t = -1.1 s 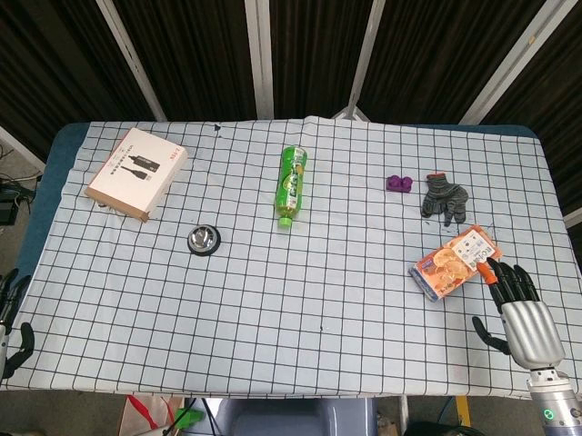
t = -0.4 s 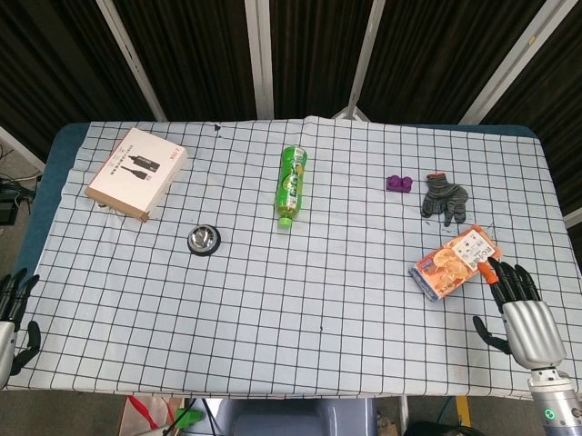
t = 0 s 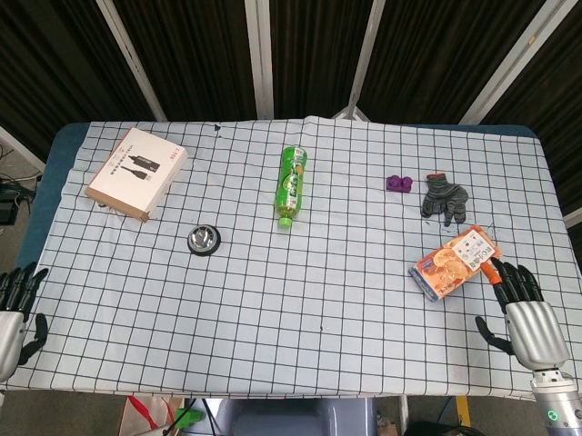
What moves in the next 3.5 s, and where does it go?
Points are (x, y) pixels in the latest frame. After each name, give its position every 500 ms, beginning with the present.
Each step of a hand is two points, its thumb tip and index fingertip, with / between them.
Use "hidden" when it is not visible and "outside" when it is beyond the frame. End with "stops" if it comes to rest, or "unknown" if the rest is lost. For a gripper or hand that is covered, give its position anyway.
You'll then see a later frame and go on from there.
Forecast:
left robot hand: (41, 315)/(46, 270) (81, 281)/(92, 240) (148, 253)/(163, 217) (188, 249)/(202, 217) (208, 240)/(218, 216) (219, 235)/(225, 217) (183, 250)/(191, 224) (93, 287)/(101, 245)
right robot hand: (478, 318)/(482, 264) (478, 318)/(482, 264) (482, 316)/(486, 263) (486, 316)/(493, 262) (487, 316)/(494, 262) (486, 317)/(493, 263) (484, 318)/(489, 264) (481, 319)/(485, 265)

